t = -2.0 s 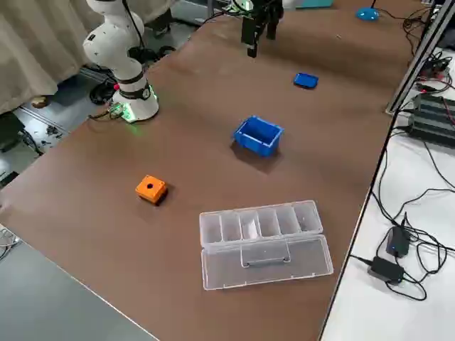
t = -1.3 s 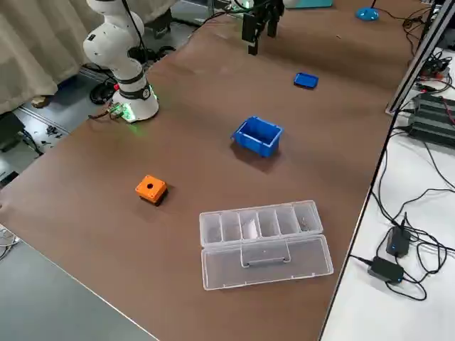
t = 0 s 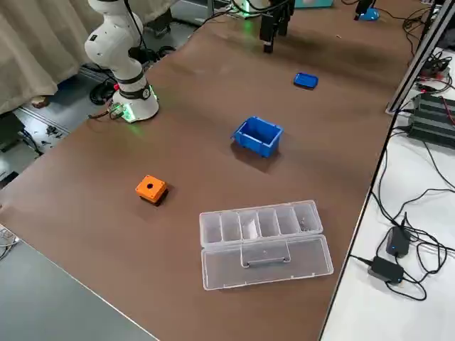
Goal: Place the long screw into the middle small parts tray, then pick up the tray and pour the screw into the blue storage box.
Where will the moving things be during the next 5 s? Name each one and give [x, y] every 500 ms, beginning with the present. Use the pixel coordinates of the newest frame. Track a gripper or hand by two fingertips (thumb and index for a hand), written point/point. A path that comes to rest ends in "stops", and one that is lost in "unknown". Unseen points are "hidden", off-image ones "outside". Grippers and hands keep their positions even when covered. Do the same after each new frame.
long screw: [338, 36] [338, 36] [338, 36] [338, 36] [338, 36] [339, 36] [341, 35] [342, 34] [334, 43] [324, 55] [314, 67]
left gripper: [267, 53]/[269, 51] [267, 54]/[269, 52] [265, 56]/[267, 55] [263, 59]/[265, 58] [260, 62]/[262, 61] [257, 63]/[260, 62] [255, 65]/[257, 63] [252, 66]/[254, 64] [255, 66]/[257, 65] [258, 66]/[260, 65] [262, 66]/[264, 65]
right gripper: [355, 20]/[357, 19] [344, 32]/[347, 32] [340, 36]/[343, 35] [339, 37]/[341, 36] [337, 38]/[339, 37] [337, 37]/[340, 36] [339, 35]/[341, 35] [340, 34]/[342, 34] [332, 43]/[335, 43] [322, 54]/[324, 54] [312, 66]/[314, 66]

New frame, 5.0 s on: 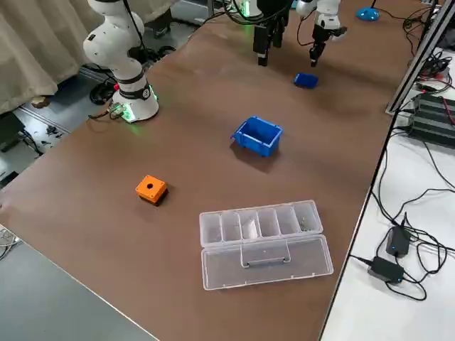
long screw: [314, 67] [312, 68] [310, 70] [308, 73] [307, 77] [306, 81] stops
left gripper: [262, 66]/[264, 65] [260, 66]/[262, 65] [258, 66]/[260, 65] [271, 62]/[273, 61] [288, 57]/[289, 56] [304, 53]/[306, 51] [302, 71]/[304, 67] [299, 80]/[302, 75] [296, 84]/[300, 78] stops

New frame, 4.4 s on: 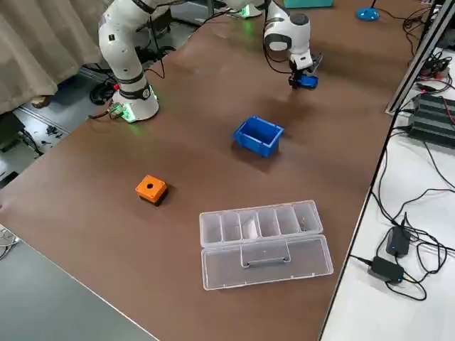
small blue parts tray: [306, 80] [306, 80] [306, 80] [307, 80] [308, 79] [317, 74] [326, 69] [320, 74] [304, 89] [282, 108] [265, 118]
left gripper: [294, 87]/[298, 80] [295, 86]/[298, 81] [296, 85]/[297, 81] [297, 84]/[298, 80] [298, 82]/[300, 78] [307, 76]/[309, 73] [318, 69]/[319, 66] [313, 74]/[314, 71] [297, 88]/[299, 85] [276, 106]/[277, 103] [259, 115]/[261, 113]

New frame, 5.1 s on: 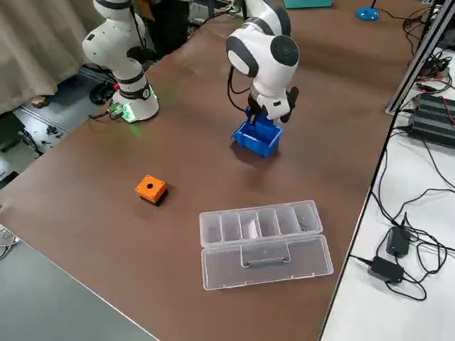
small blue parts tray: [262, 120] [257, 121] [252, 122] [255, 123] [257, 123] [259, 124] [258, 121] [257, 119] [271, 105] [285, 91] [299, 74]
small multicolored puzzle cube: hidden hidden hidden hidden hidden [46, 56] [48, 59] [50, 61] [43, 61] [37, 60] [39, 55]
left gripper: [256, 117]/[258, 115] [252, 119]/[255, 117] [249, 121]/[252, 119] [251, 121]/[254, 119] [254, 121]/[257, 119] [257, 120]/[259, 119] [255, 116]/[258, 115] [253, 112]/[256, 111] [266, 99]/[268, 98] [278, 87]/[281, 85] [291, 71]/[293, 69]
hand on the left: outside outside [90, 25]/[89, 33] [75, 34]/[75, 42] [60, 43]/[61, 52] [45, 52]/[48, 62] [45, 54]/[48, 64] [46, 56]/[49, 66] [40, 56]/[42, 66] [34, 56]/[35, 65] [35, 51]/[37, 60]
hand on the right: outside outside outside outside outside [50, 50]/[50, 60] [50, 53]/[52, 62] [50, 55]/[54, 65] [44, 55]/[47, 64] [38, 55]/[41, 63] [42, 50]/[43, 59]

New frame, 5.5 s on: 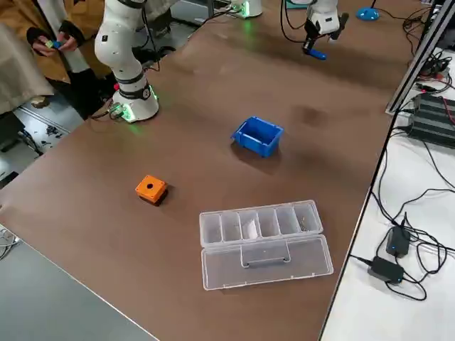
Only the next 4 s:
small blue parts tray: [315, 53] [317, 56] [316, 60] [315, 64] [313, 68] stops
small multicolored puzzle cube: [53, 45] hidden hidden hidden hidden hidden hidden hidden [87, 35]
left gripper: [306, 53]/[307, 50] [307, 56]/[309, 53] [307, 61]/[308, 58] [305, 65]/[307, 62] [305, 70]/[307, 66] [309, 75]/[311, 68] [307, 75]/[310, 66] [296, 66]/[299, 60] [286, 57]/[287, 54]
hand on the left: [48, 41]/[53, 50] [92, 23]/[95, 30] outside outside outside outside outside outside [84, 33]/[87, 40]
hand on the right: [59, 40]/[59, 49] outside outside outside outside outside outside outside [87, 28]/[91, 34]

